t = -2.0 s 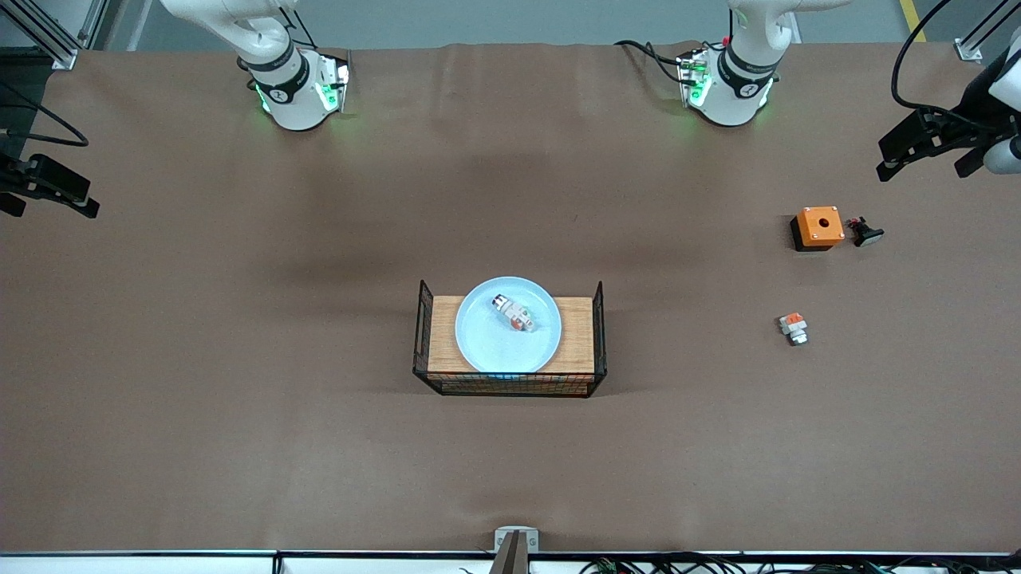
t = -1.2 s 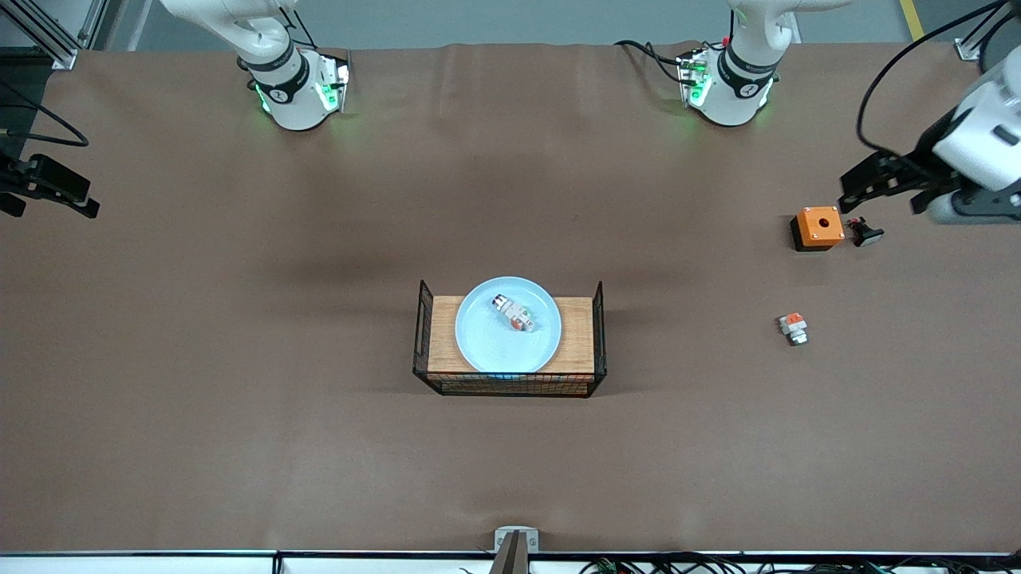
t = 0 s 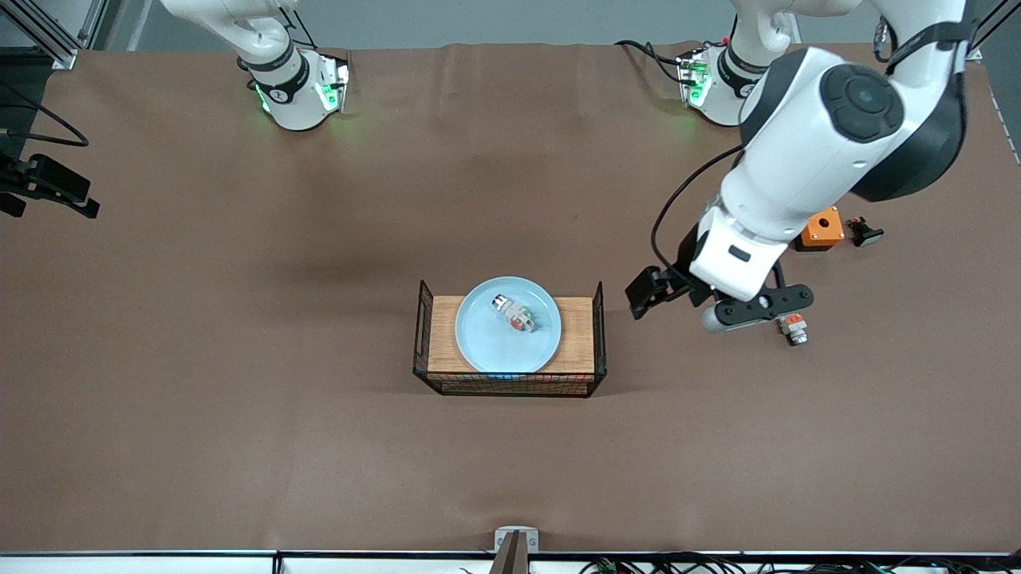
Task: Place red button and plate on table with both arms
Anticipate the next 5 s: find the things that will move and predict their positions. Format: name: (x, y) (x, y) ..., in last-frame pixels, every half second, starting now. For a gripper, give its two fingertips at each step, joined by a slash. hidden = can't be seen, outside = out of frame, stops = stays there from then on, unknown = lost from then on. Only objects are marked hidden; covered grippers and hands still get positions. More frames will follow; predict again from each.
red and white button: (512, 312) (512, 312) (512, 312) (512, 312) (512, 312) (512, 312) (518, 311) (557, 306) (665, 295) (762, 298) (841, 305)
robot's left gripper: (633, 314)/(687, 302) (541, 331)/(586, 310) (506, 322)/(544, 295) (504, 315)/(537, 287) (504, 323)/(535, 296) (506, 319)/(526, 301) (507, 317)/(520, 306) (537, 314)/(551, 303) (648, 303)/(665, 292) (772, 302)/(791, 293) (833, 305)/(851, 299)
robot's right gripper: (26, 211)/(94, 212) (35, 213)/(103, 213) (98, 209)/(165, 209) (203, 177)/(266, 193) (276, 189)/(328, 214) (324, 204)/(374, 230) (336, 205)/(384, 233) (397, 199)/(436, 234) (451, 221)/(476, 261) (468, 247)/(491, 285) (475, 263)/(495, 295)

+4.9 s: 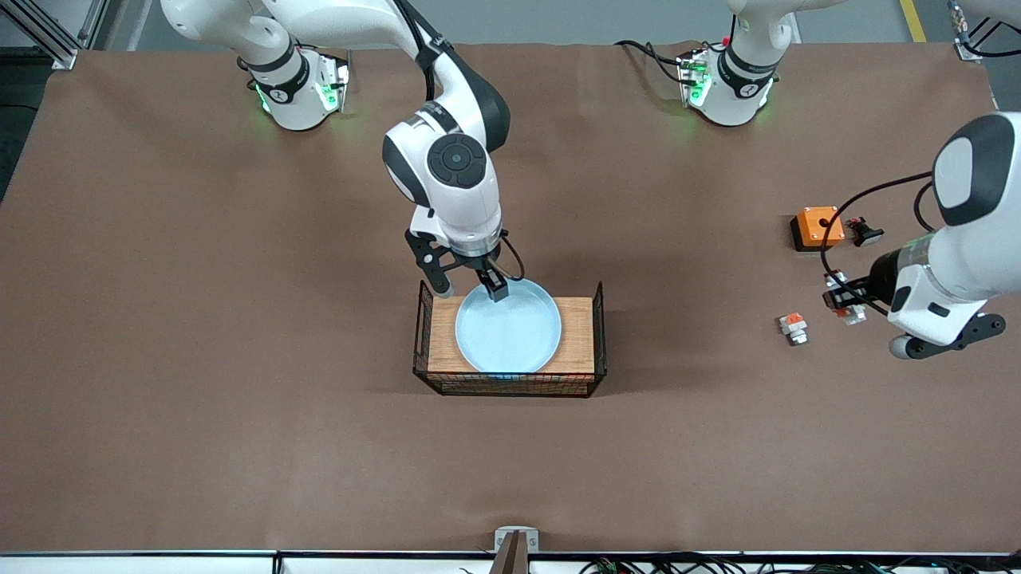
red and white button: (844, 301) (825, 328) (806, 353) (786, 369) (777, 374) stops
light blue plate: (507, 327) (507, 327) (507, 327) (511, 327) (518, 326) (521, 308) (501, 260) (411, 228) (296, 259) (222, 306) (228, 333)
robot's left gripper: (828, 300)/(846, 294) (820, 332)/(836, 328) (795, 355)/(808, 351) (775, 372)/(787, 366) (766, 382)/(791, 369) (799, 368)/(838, 350) (877, 292)/(933, 275) (943, 213)/(1016, 199) (928, 172)/(1006, 162) (902, 168)/(977, 161) (880, 165)/(950, 160)
robot's right gripper: (474, 261)/(494, 294) (481, 273)/(495, 295) (484, 277)/(493, 293) (487, 282)/(492, 289) (493, 285)/(493, 286) (496, 277)/(497, 278) (477, 218)/(478, 219) (365, 186)/(366, 187) (223, 241)/(224, 241) (164, 300)/(165, 300) (178, 331)/(179, 331)

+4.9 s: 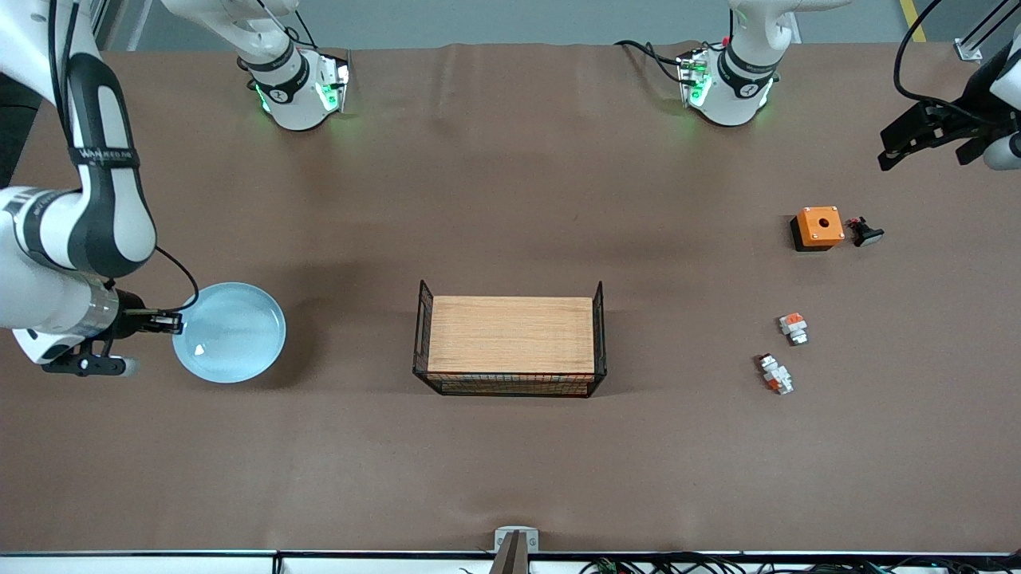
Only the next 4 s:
robot's left gripper: (885, 165)/(956, 159) (867, 165)/(938, 161) (873, 166)/(945, 162) (876, 164)/(948, 159) (878, 164)/(950, 159) (876, 161)/(948, 156) (875, 158)/(946, 153) (874, 156)/(946, 151) (869, 148)/(941, 144)
robot's right gripper: (176, 328)/(177, 328) (178, 338)/(179, 338) (192, 341)/(194, 341) (193, 347)/(197, 347) (186, 347)/(202, 347) (162, 333)/(206, 336) (144, 289)/(194, 296) (83, 236)/(140, 241) (49, 218)/(111, 224)

